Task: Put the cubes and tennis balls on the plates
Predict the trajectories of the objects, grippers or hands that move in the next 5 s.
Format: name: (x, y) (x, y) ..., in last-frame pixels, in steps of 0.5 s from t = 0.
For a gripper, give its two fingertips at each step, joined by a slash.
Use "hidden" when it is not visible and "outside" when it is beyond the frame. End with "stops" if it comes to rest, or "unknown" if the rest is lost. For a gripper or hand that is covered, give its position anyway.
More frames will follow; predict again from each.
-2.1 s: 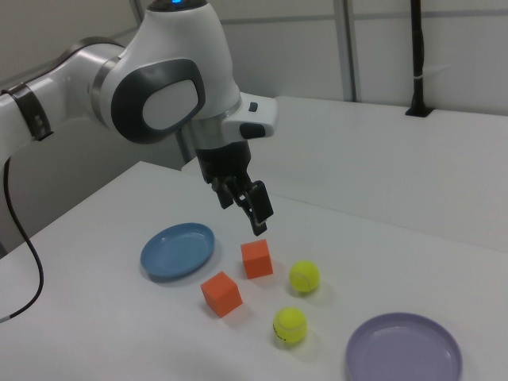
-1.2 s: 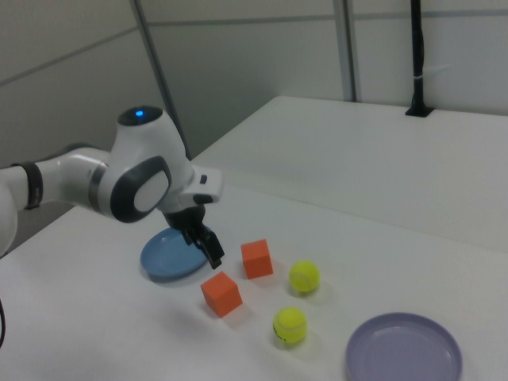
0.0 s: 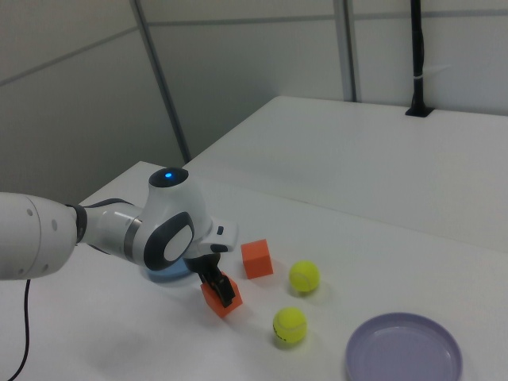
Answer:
orange cube: (221, 294) (205, 265) (191, 242) (185, 244) stops
gripper: (227, 304)/(207, 282) (222, 273)/(207, 259) (190, 242)/(174, 230) (189, 251)/(174, 241) (188, 247)/(169, 234) (206, 226)/(186, 207) (246, 228)/(226, 208) (266, 231)/(232, 225) (278, 247)/(243, 246) (278, 259)/(242, 259) (274, 270)/(240, 270)

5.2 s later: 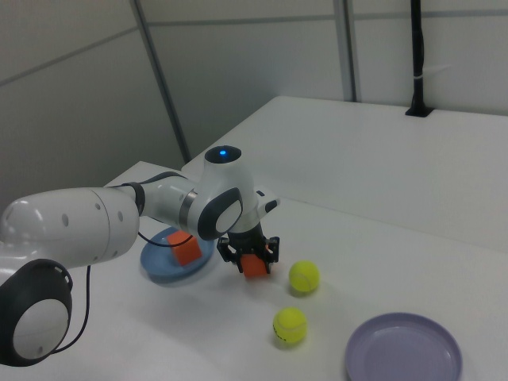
orange cube: (254, 260) (212, 221) (186, 203) (180, 213) (174, 224) (173, 228) (174, 227) (175, 227) hidden hidden hidden
yellow tennis ball: (290, 325) (290, 325) (290, 325) (290, 325) (290, 325) (290, 325) (290, 325) (290, 325) (290, 325) (290, 325) (307, 321)
gripper: (269, 271)/(244, 271) (250, 230)/(228, 230) (178, 216)/(157, 215) (181, 234)/(161, 233) (183, 240)/(163, 239) (187, 232)/(159, 231) (191, 199)/(158, 196) (259, 247)/(227, 233) (294, 306)/(262, 284) (307, 333)/(276, 310) (305, 340)/(278, 320)

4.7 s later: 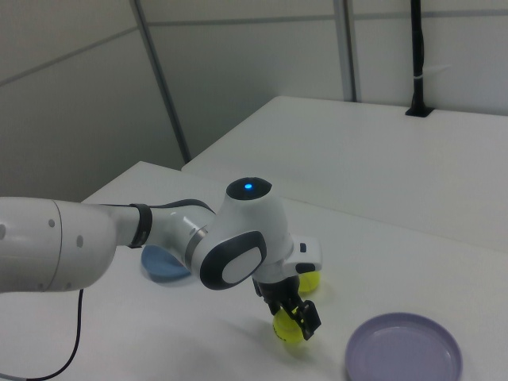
yellow tennis ball: (290, 325) (317, 318) (343, 317) (367, 325) (391, 332) (399, 335) stops
yellow tennis ball: (304, 276) (304, 276) (304, 276) (304, 276) (304, 276) (304, 276) (304, 276) (305, 277) (305, 278) (332, 300) (362, 325)
gripper: (309, 336)/(278, 314) (304, 336)/(283, 318) (389, 342)/(365, 317) (411, 356)/(388, 331) (416, 316)/(380, 284) (336, 258)/(305, 233) (306, 266)/(277, 244) (311, 275)/(282, 254) (317, 291)/(293, 273) (345, 287)/(323, 269) (375, 344)/(352, 321)

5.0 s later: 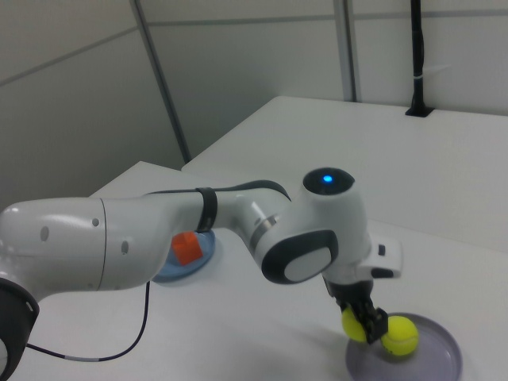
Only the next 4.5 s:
yellow tennis ball: (360, 324) (378, 345) (396, 367) (406, 378) stops
gripper: (373, 341)/(351, 319) (385, 362)/(359, 336) (377, 337)/(342, 305) (307, 266)/(275, 243) (256, 234)/(226, 215) (255, 233)/(225, 214) (254, 231)/(224, 212) (254, 231)/(224, 212) (253, 228)/(223, 209) (253, 227)/(222, 208)

